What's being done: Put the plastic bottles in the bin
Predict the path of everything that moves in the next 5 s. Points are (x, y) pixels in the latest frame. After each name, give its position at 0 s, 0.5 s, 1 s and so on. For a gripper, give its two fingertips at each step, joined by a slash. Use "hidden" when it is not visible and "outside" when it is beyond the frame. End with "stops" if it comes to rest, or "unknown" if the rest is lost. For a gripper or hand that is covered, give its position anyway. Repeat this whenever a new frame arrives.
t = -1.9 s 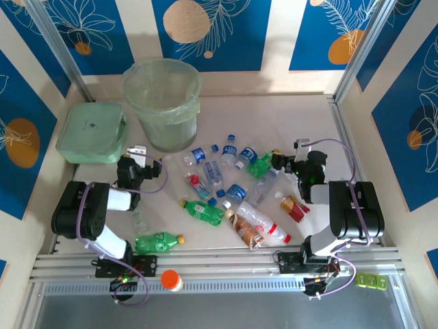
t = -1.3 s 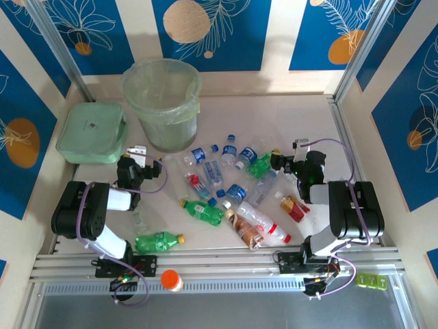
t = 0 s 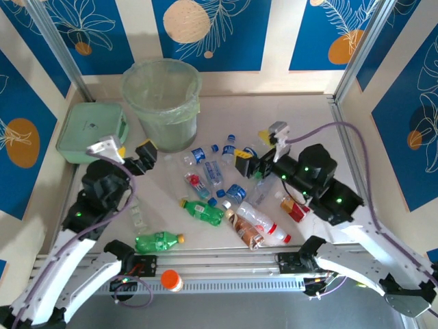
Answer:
clear plastic bottle: (138, 214) (138, 214) (138, 214) (141, 211) (140, 206) (139, 168) (147, 130) (157, 94) hidden hidden hidden
robot's left gripper: (124, 147)/(149, 141) (121, 203)/(147, 192) (121, 224)/(144, 211) (133, 216)/(149, 206) (133, 215)/(145, 208) (131, 175)/(144, 170) (145, 104)/(159, 103) (160, 69)/(173, 66) (165, 93)/(174, 87) (165, 101)/(177, 92) (165, 102)/(180, 92)
robot's right gripper: (237, 149)/(260, 133) (246, 179)/(271, 175) (234, 186)/(258, 180) (233, 180)/(253, 174) (239, 173)/(261, 168) (242, 170)/(264, 162) (235, 169)/(257, 159) (258, 160)/(281, 158) stops

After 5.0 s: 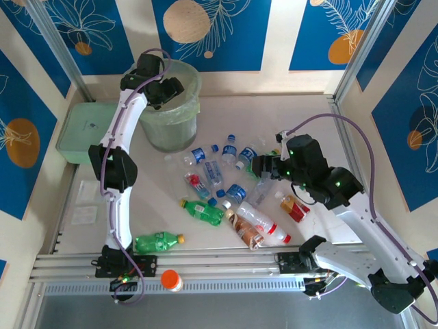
green bottle with yellow cap: (158, 242) (158, 242) (158, 242) (158, 242) (158, 242) (158, 242) (158, 242) (155, 242) (156, 231) (158, 217) (157, 218)
robot's left gripper: (165, 102)/(180, 92) (160, 88)/(177, 79) (137, 156)/(153, 143) (129, 222)/(145, 202) (141, 242)/(156, 219) (150, 248)/(165, 224) (154, 253)/(167, 229) (150, 251)/(160, 234) (148, 231)/(160, 220) (149, 220)/(168, 214) (146, 220)/(164, 212)
robot's right gripper: (257, 161)/(280, 159) (256, 166)/(277, 163) (243, 176)/(262, 169) (209, 197)/(225, 183) (211, 199)/(226, 184) (218, 200)/(234, 185) (221, 198)/(237, 184) (225, 195)/(241, 180) stops

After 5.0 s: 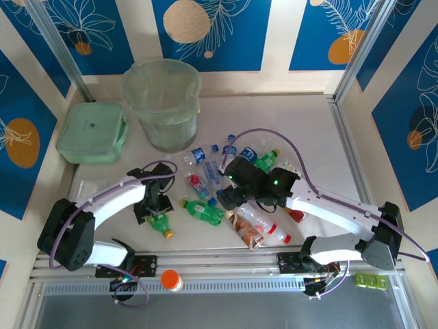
green bottle with yellow cap: (157, 218) (159, 216) (160, 188) (165, 137) (171, 81) (170, 79) (172, 93) hidden hidden hidden hidden
robot's left gripper: (146, 220)/(164, 212) (151, 215)/(164, 210) (151, 203)/(164, 198) (161, 134)/(173, 130) (162, 70)/(172, 64) (164, 79)/(173, 74) (168, 94)/(180, 89) (167, 98)/(183, 91) (162, 90)/(179, 83) (152, 100)/(167, 92) (143, 153)/(157, 144)
robot's right gripper: (225, 196)/(242, 181) (225, 195)/(241, 181) (225, 191)/(243, 176) (232, 178)/(252, 165) (237, 176)/(257, 164) (240, 174)/(260, 163) (238, 177)/(258, 166) (238, 177)/(258, 166) (238, 176)/(258, 165) (229, 186)/(245, 174) (209, 210)/(221, 195)

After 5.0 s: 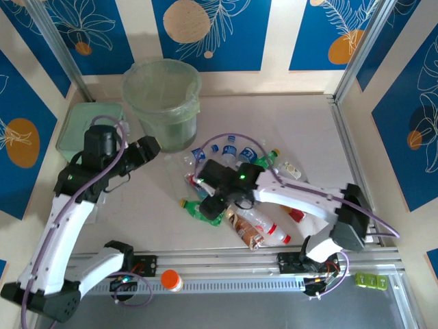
green bottle with yellow cap: (203, 212) (203, 212) (203, 213) (202, 190) (202, 171) (203, 165) (201, 153) (186, 113) (168, 82) (169, 88) (169, 95)
robot's left gripper: (143, 154)/(157, 144) (128, 161)/(146, 155) (131, 164)/(149, 159) (133, 164)/(152, 158) (175, 160)/(185, 160) (204, 159)/(208, 163) (208, 160)/(211, 163) (177, 102)/(186, 100) (160, 74)/(171, 68) (168, 90)/(178, 84) (172, 103)/(181, 96)
robot's right gripper: (208, 210)/(221, 195) (208, 220)/(218, 205) (210, 223)/(218, 210) (205, 216)/(213, 205) (208, 179)/(216, 174) (204, 181)/(208, 176) (203, 182)/(211, 174) (229, 165)/(242, 159) (234, 168)/(249, 162) (237, 167)/(252, 162) (238, 168)/(253, 163)

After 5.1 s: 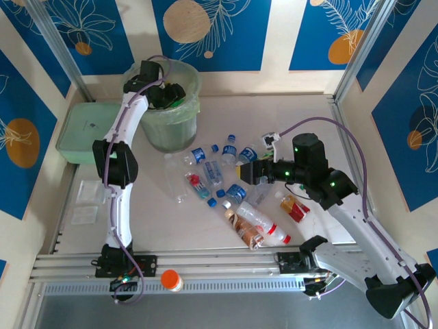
brown coffee bottle: (246, 231) (246, 231) (246, 231) (246, 231) (246, 231) (246, 231) (245, 232) (244, 231) (241, 218) (235, 186) (228, 176)
robot's left gripper: (171, 106)/(182, 97) (170, 107)/(184, 96) (156, 86)/(171, 78) (165, 136)/(182, 133) (159, 152)/(177, 150) (158, 154)/(177, 153) (157, 153)/(176, 152) (154, 152)/(174, 151) (157, 153)/(176, 152) (192, 155)/(201, 160) (217, 154)/(221, 162)
robot's right gripper: (238, 168)/(253, 163) (238, 167)/(254, 162) (241, 164)/(258, 160) (243, 180)/(259, 177) (242, 228)/(258, 217) (243, 239)/(259, 228) (243, 243)/(258, 232) (241, 239)/(253, 230) (237, 231)/(249, 223) (231, 198)/(242, 191) (223, 190)/(231, 184)

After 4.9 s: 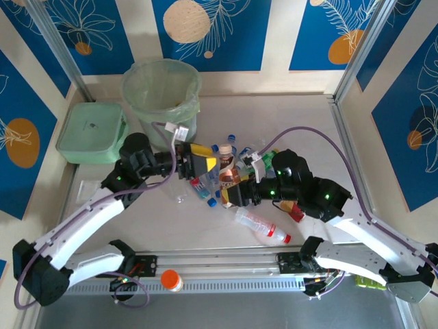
brown coffee bottle: (229, 177) (224, 175) (225, 173) (205, 126) (173, 82) (160, 89) hidden hidden hidden hidden hidden
robot's left gripper: (212, 152)/(216, 160) (227, 159)/(228, 164) (228, 157)/(228, 161) (211, 122)/(214, 123) (161, 64)/(167, 61) (149, 78)/(156, 75) (148, 95)/(155, 92) (147, 105)/(162, 100) (146, 93)/(164, 87) (148, 143)/(164, 139) (152, 156)/(169, 153)
robot's right gripper: (224, 191)/(233, 184) (219, 189)/(226, 182) (217, 188)/(227, 180) (229, 187)/(245, 174) (241, 180)/(258, 170) (240, 186)/(256, 176) (238, 191)/(254, 183) (239, 189)/(255, 182) (243, 177)/(262, 170) (260, 180)/(280, 183) (291, 188)/(304, 206)

